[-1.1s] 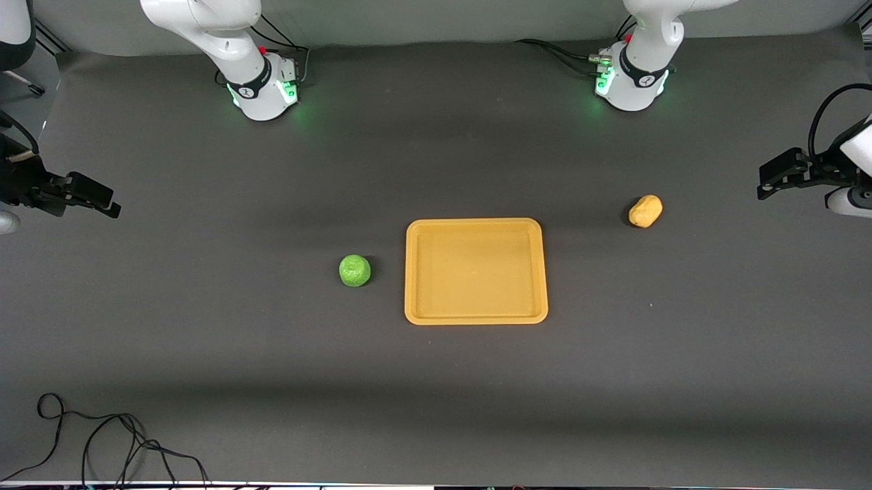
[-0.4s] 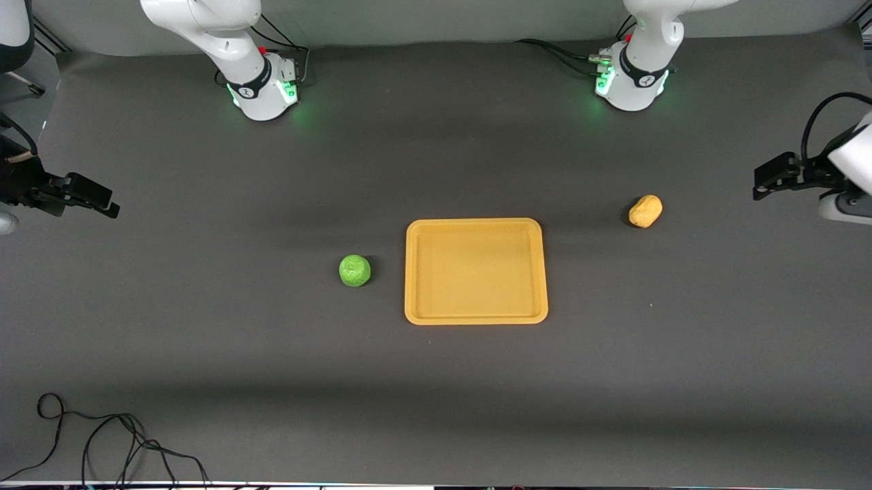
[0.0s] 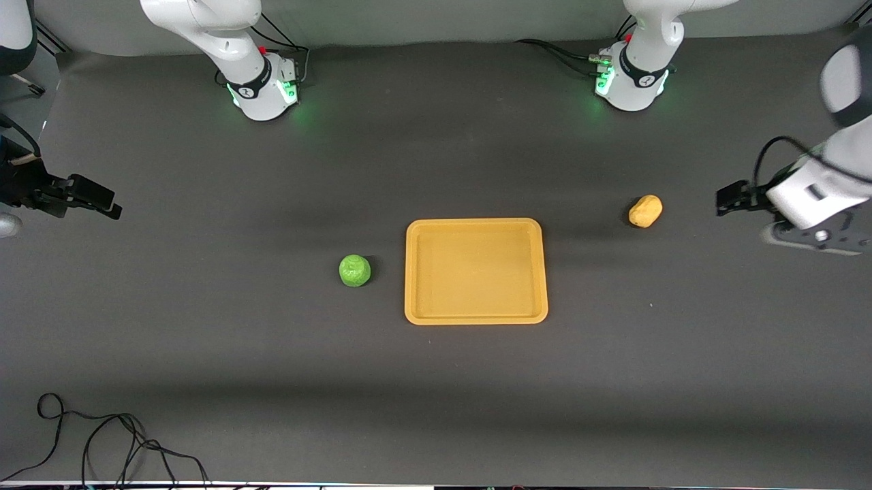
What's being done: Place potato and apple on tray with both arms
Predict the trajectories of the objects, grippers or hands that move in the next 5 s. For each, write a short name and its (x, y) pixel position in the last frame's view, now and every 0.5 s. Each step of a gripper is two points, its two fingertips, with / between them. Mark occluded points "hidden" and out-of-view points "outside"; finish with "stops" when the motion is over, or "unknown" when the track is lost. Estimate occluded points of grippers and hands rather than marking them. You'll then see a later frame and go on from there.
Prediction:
green apple: (354, 270) (354, 270) (354, 270) (354, 270) (354, 270) (354, 270) (354, 271) (351, 274) (347, 267) (364, 250) (381, 233)
yellow potato: (644, 210) (644, 210) (644, 210) (642, 213) (616, 232) (553, 261) hidden hidden hidden hidden (525, 268)
robot's left gripper: (720, 210)/(773, 217) (662, 198)/(702, 204) (633, 201)/(667, 209) (627, 208)/(651, 214) (604, 237)/(629, 238) (515, 274)/(538, 272) (510, 273)/(533, 271) (516, 269)/(539, 268) (512, 271)/(545, 270) (522, 270)/(560, 269) (611, 237)/(657, 242)
robot's right gripper: (68, 213)/(118, 214) (75, 213)/(124, 214) (175, 200)/(224, 202) (282, 179)/(329, 181) (309, 226)/(349, 229) (329, 261)/(365, 263) (334, 271)/(368, 272) (341, 279)/(365, 279) (308, 259)/(337, 262) (297, 237)/(330, 240) (369, 230)/(401, 233)

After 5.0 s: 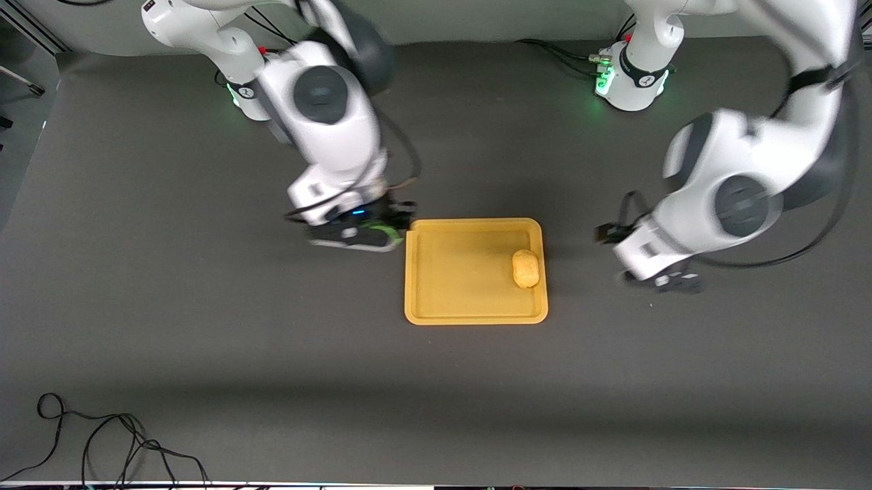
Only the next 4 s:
green apple: (381, 233) hidden hidden (470, 271) stops
robot's left gripper: (611, 237)/(657, 242) (708, 215)/(760, 218) (748, 211)/(807, 217) (764, 210)/(826, 220) (754, 219)/(812, 230) (760, 215)/(821, 226) (758, 213)/(818, 223) (756, 213)/(815, 223) (762, 214)/(824, 225)
robot's right gripper: (369, 230)/(401, 233) (451, 232)/(480, 237) (455, 268)/(480, 272) (453, 271)/(487, 276) (439, 243)/(482, 251) (334, 230)/(384, 239) (172, 227)/(224, 229) (73, 230)/(124, 229) (62, 211)/(113, 210)

